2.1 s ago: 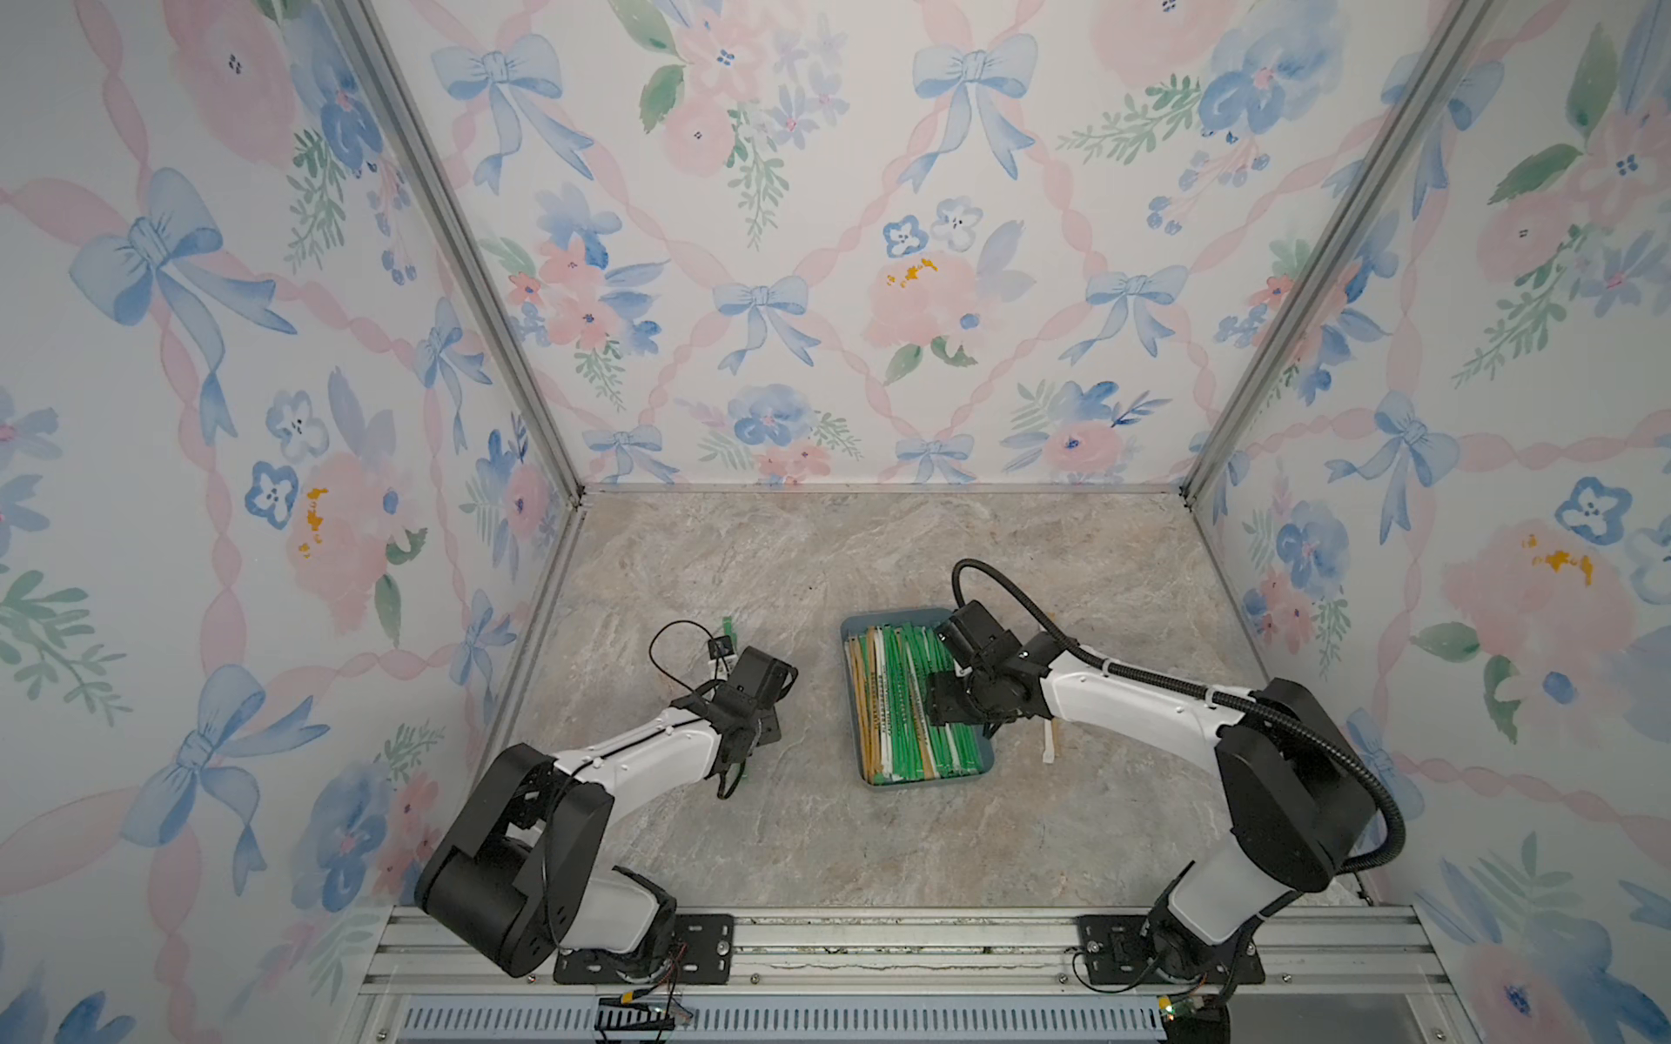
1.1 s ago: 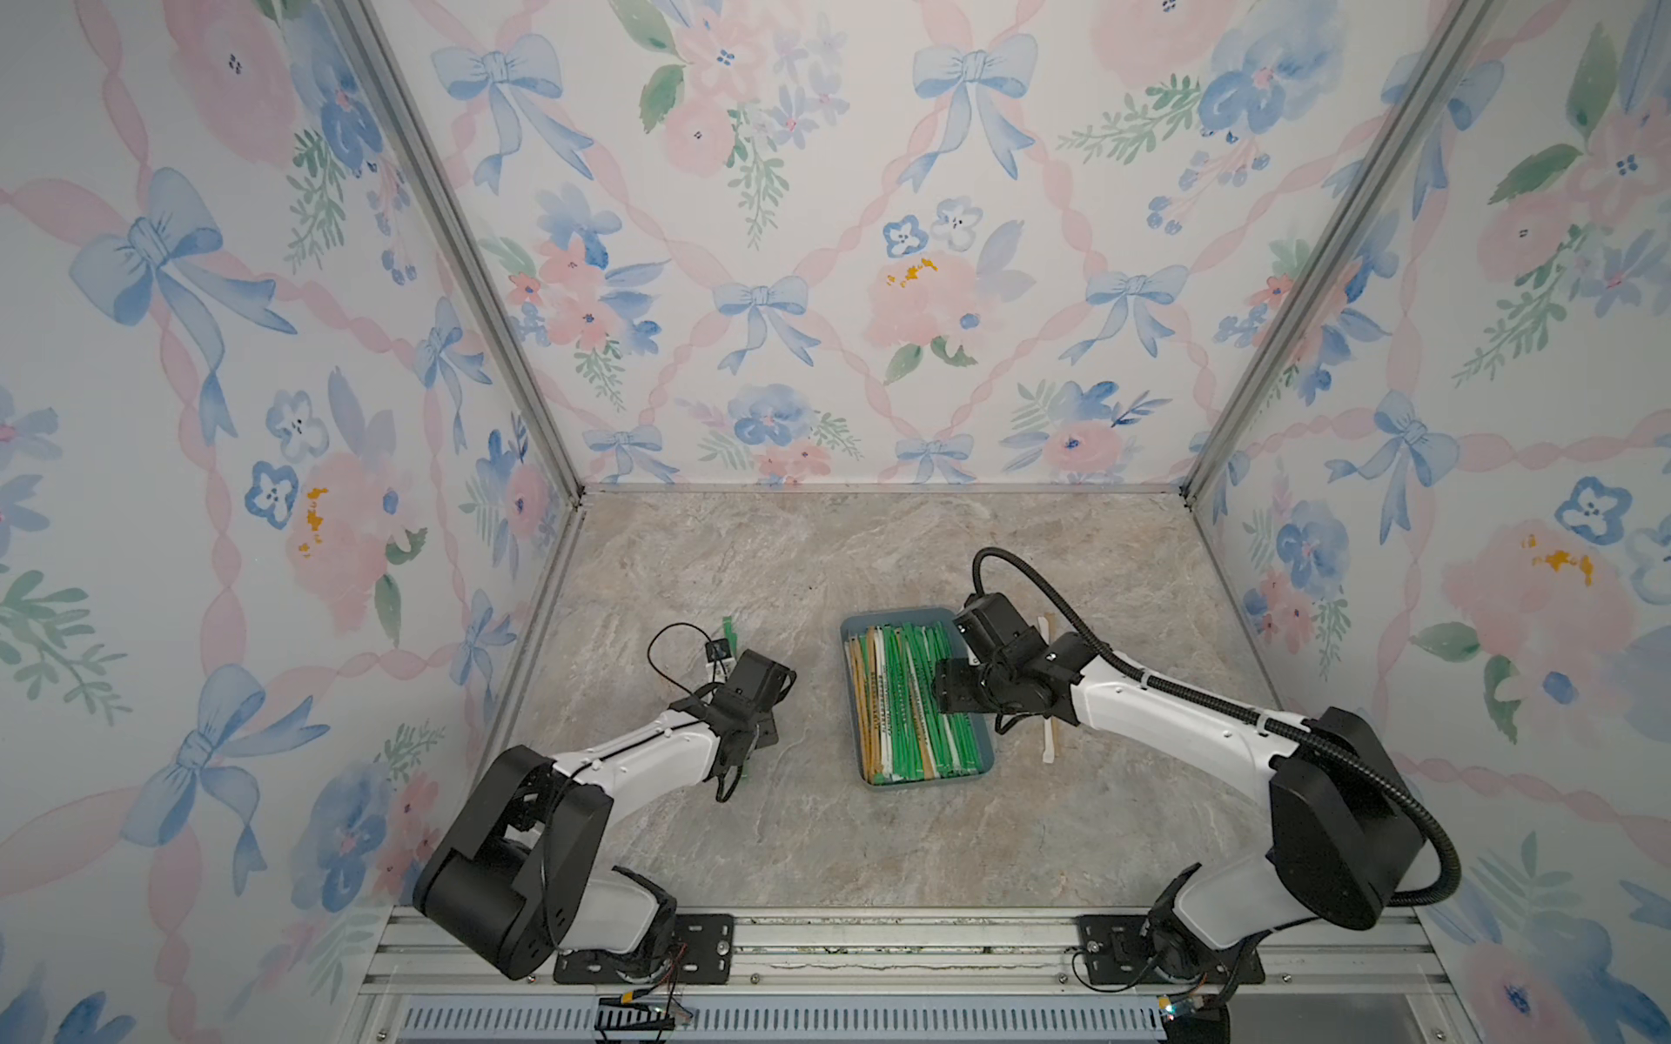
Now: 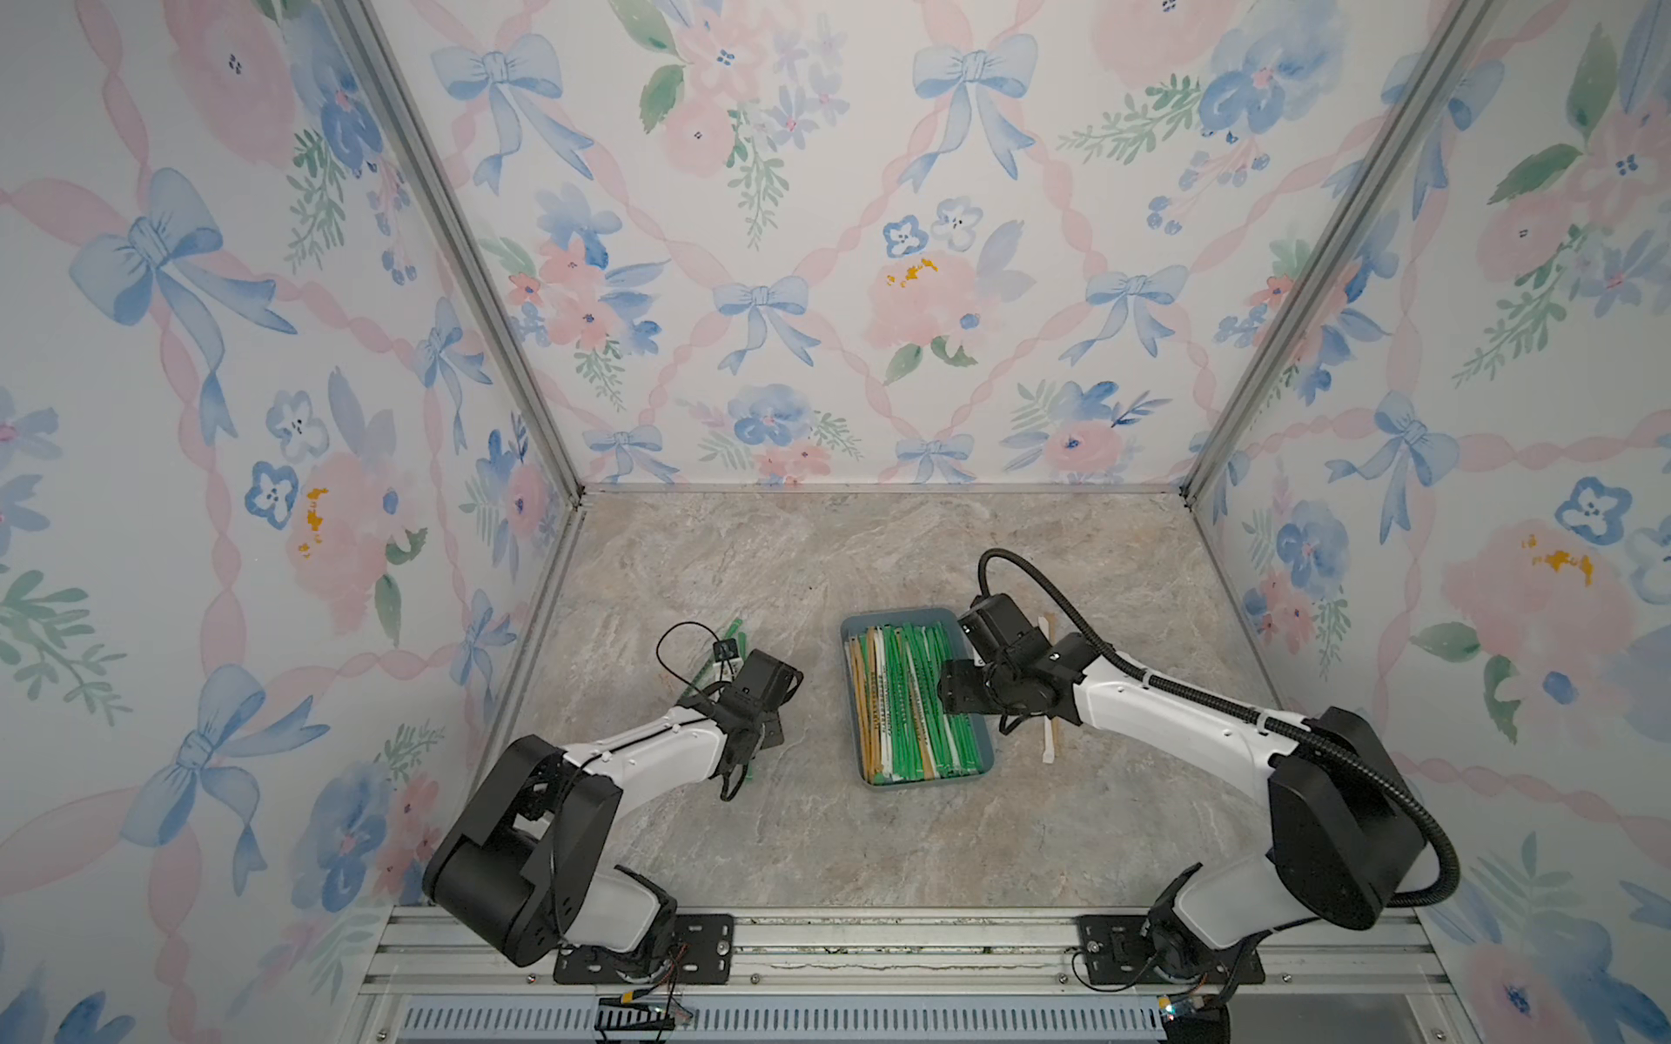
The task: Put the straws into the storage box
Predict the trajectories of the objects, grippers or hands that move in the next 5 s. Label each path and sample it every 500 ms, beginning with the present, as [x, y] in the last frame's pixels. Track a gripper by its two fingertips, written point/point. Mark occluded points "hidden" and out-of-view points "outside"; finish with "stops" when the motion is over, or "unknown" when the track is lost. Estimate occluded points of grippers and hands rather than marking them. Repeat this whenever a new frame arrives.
green wrapped straw: [749, 694] [755, 702] [815, 669] [882, 690] [895, 701] stops
white wrapped straw: [1047, 689] [1047, 689] [1047, 689] [1047, 689] [1047, 689] [1047, 689] [1047, 689] [1041, 687] [1014, 668] [938, 679] [935, 694]
robot's left gripper: [740, 724]/[750, 722] [746, 722]/[749, 721] [804, 692]/[805, 691] [890, 705]/[893, 705] [857, 700]/[905, 695] [816, 697]/[878, 685] [812, 694]/[874, 682] [807, 694]/[870, 681] [797, 690]/[858, 675] [751, 685]/[812, 665] [724, 687]/[781, 666]
robot's right gripper: [941, 690]/[986, 690] [948, 685]/[993, 687] [981, 678]/[1027, 683] [1025, 689]/[1072, 699] [1031, 691]/[1060, 696] [1031, 710]/[1054, 712] [1032, 714]/[1050, 715] [1031, 716]/[1046, 717] [1024, 707]/[1028, 707] [932, 703]/[936, 703] [944, 714]/[957, 713]

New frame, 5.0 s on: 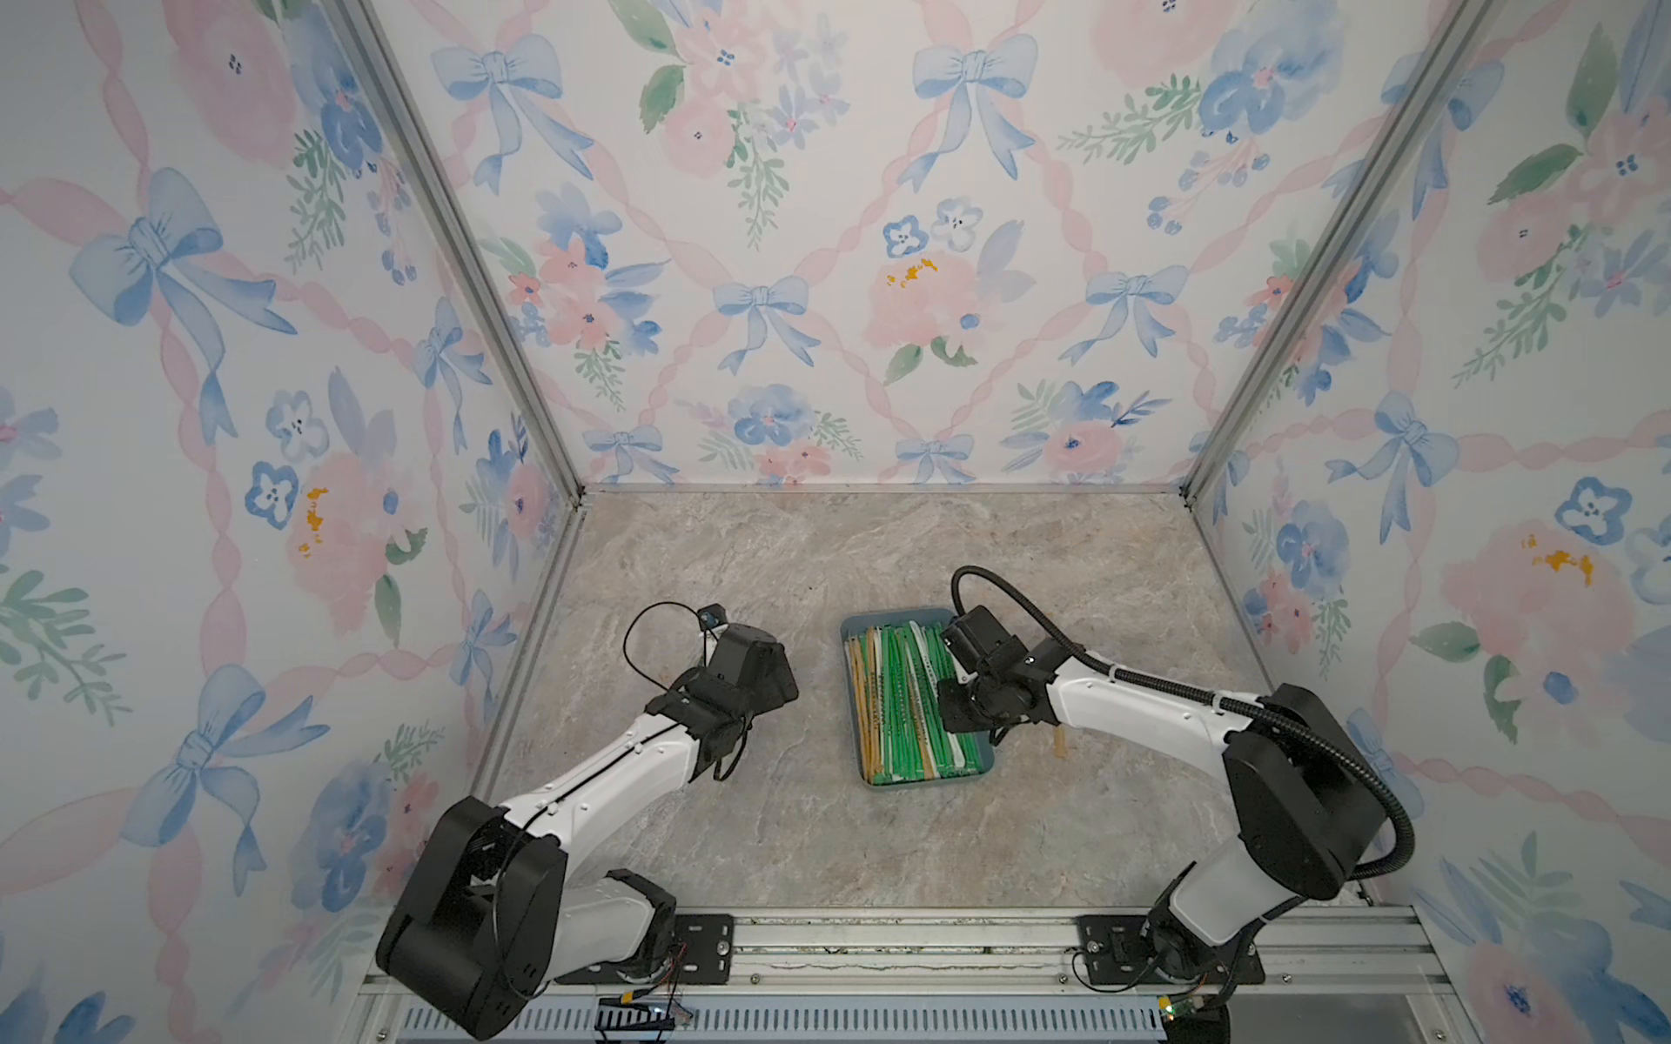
green wrapped straw: [692, 681] [692, 681] [693, 681] [698, 679] [780, 677] [860, 703] [890, 707] stops
brown wrapped straw: [1055, 686] [1055, 686] [1055, 686] [1055, 686] [1055, 686] [1055, 686] [1055, 686] [1055, 686] [1055, 686] [1053, 666] [975, 679]
robot's left gripper: [724, 687]/[781, 666] [689, 672]/[729, 659] [680, 684]/[712, 675] [697, 678]/[701, 677] [770, 664]/[772, 663] [879, 703]/[881, 702] [895, 685]/[896, 685] [860, 684]/[905, 675] [798, 688]/[859, 671] [782, 686]/[841, 667] [770, 685]/[829, 665]
robot's right gripper: [944, 714]/[957, 713] [957, 698]/[986, 696] [979, 690]/[1008, 690] [1013, 687]/[1043, 690] [1033, 687]/[1065, 691] [1040, 686]/[1073, 691] [1041, 692]/[1074, 697] [1041, 694]/[1074, 699] [1045, 705]/[1065, 707] [1055, 695]/[1056, 695] [968, 691]/[969, 691]

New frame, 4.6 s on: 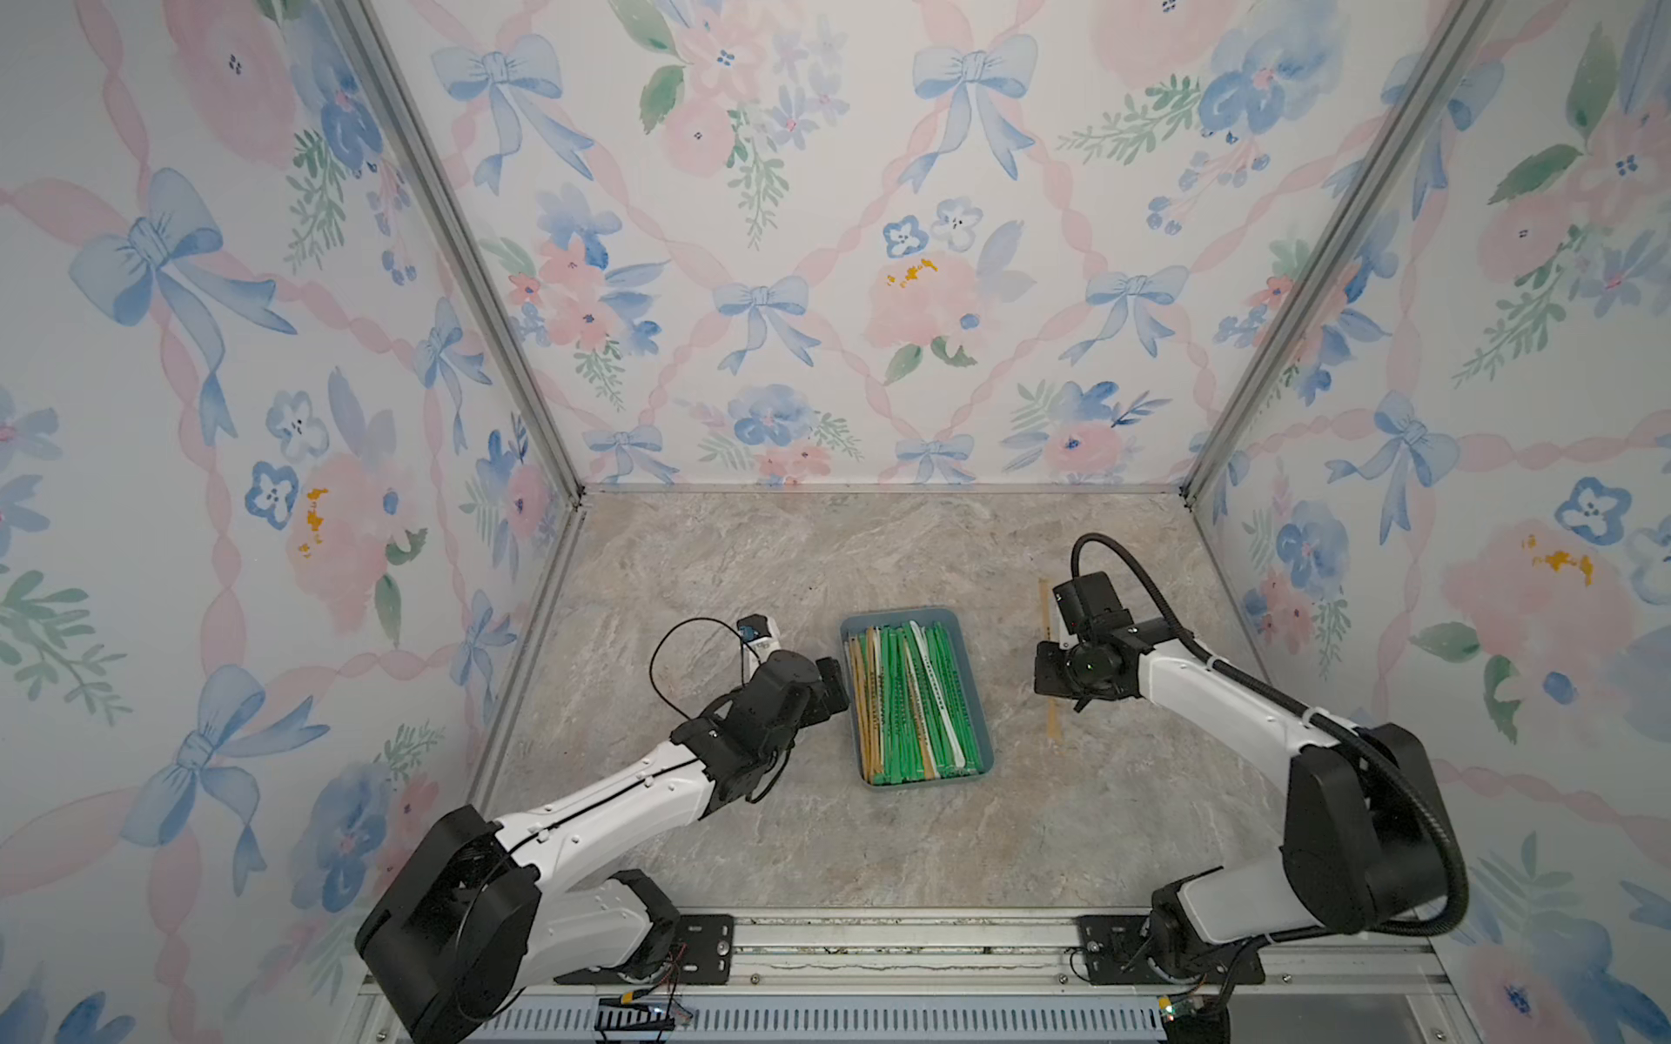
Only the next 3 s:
brown wrapped straw: [1052, 660] [956, 684] stops
robot's left gripper: [778, 685]/[837, 665] [770, 686]/[829, 665] [767, 685]/[826, 665] [719, 670]/[782, 651] [653, 638]/[721, 629] [643, 642]/[708, 634] [641, 636]/[707, 627]
robot's right gripper: [1048, 679]/[1050, 679] [962, 701]/[965, 701] [964, 700]/[1001, 696] [1126, 651]/[1190, 666] [1083, 646]/[1146, 654] [1084, 630]/[1147, 637] [1084, 630]/[1148, 637]

